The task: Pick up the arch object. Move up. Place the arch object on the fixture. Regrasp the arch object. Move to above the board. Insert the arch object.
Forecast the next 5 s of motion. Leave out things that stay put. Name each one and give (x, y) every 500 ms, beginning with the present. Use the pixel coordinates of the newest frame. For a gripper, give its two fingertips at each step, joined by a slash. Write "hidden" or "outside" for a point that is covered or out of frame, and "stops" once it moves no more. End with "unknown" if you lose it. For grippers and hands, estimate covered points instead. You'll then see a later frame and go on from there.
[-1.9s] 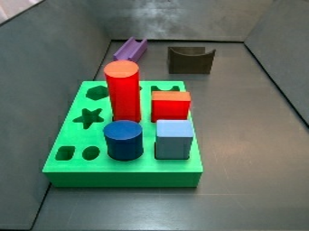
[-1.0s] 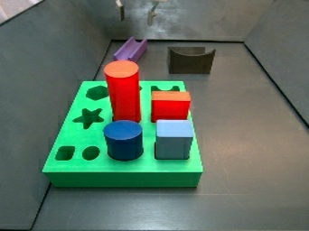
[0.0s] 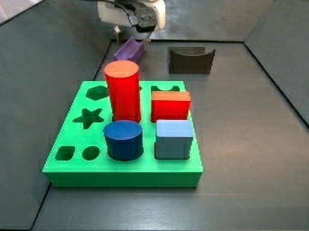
purple arch block: (130, 52) (130, 52) (129, 51) (128, 50) (128, 49) (125, 38) (124, 29) (123, 17) (121, 5) (124, 1) (140, 6)
gripper: (145, 50)/(123, 45) (144, 55)/(121, 52) (137, 55)/(127, 53) (136, 55)/(126, 53) (138, 52)/(127, 51) (136, 41)/(125, 40) (136, 33)/(125, 32) (136, 21)/(124, 20) (134, 6)/(122, 5) outside (153, 8)/(138, 9)

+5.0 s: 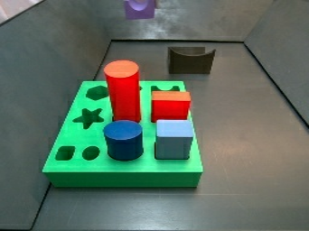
purple arch block: (140, 6) (160, 4) (173, 1) (181, 2) (191, 5) (195, 16) (195, 38) (195, 43) (195, 44) (194, 46) (194, 48)
gripper: (153, 8)/(138, 9) (169, 8)/(154, 9) (180, 6)/(165, 7) (192, 6)/(176, 7) (203, 6)/(188, 6) (202, 26)/(187, 26) (200, 50)/(187, 50) (200, 53)/(187, 53) (210, 47)/(181, 47) (215, 24)/(184, 24) (225, 3)/(190, 1)

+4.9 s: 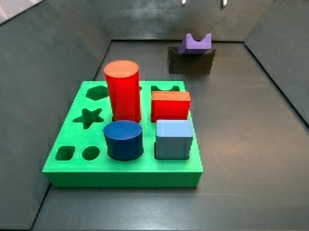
purple arch block: (194, 48) (194, 48) (194, 48) (194, 48) (194, 48) (194, 48) (194, 48) (194, 48) (194, 48) (196, 45) (200, 31)
gripper: (223, 7)/(188, 6) outside outside outside outside outside outside (219, 5)/(184, 4) (214, 30)/(182, 31) (204, 46)/(190, 47) (214, 27)/(199, 26)

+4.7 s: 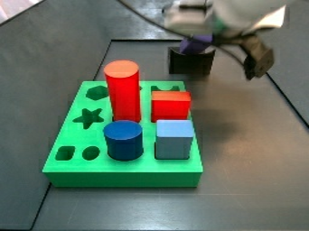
purple arch block: (196, 42) (202, 24) (207, 5) hidden hidden (175, 0) (161, 3) (148, 7) (171, 29) (180, 44) (178, 53)
gripper: (208, 41)/(193, 41) (219, 15)/(203, 13) outside outside outside outside outside outside outside (191, 22)/(169, 20) (192, 38)/(171, 37)

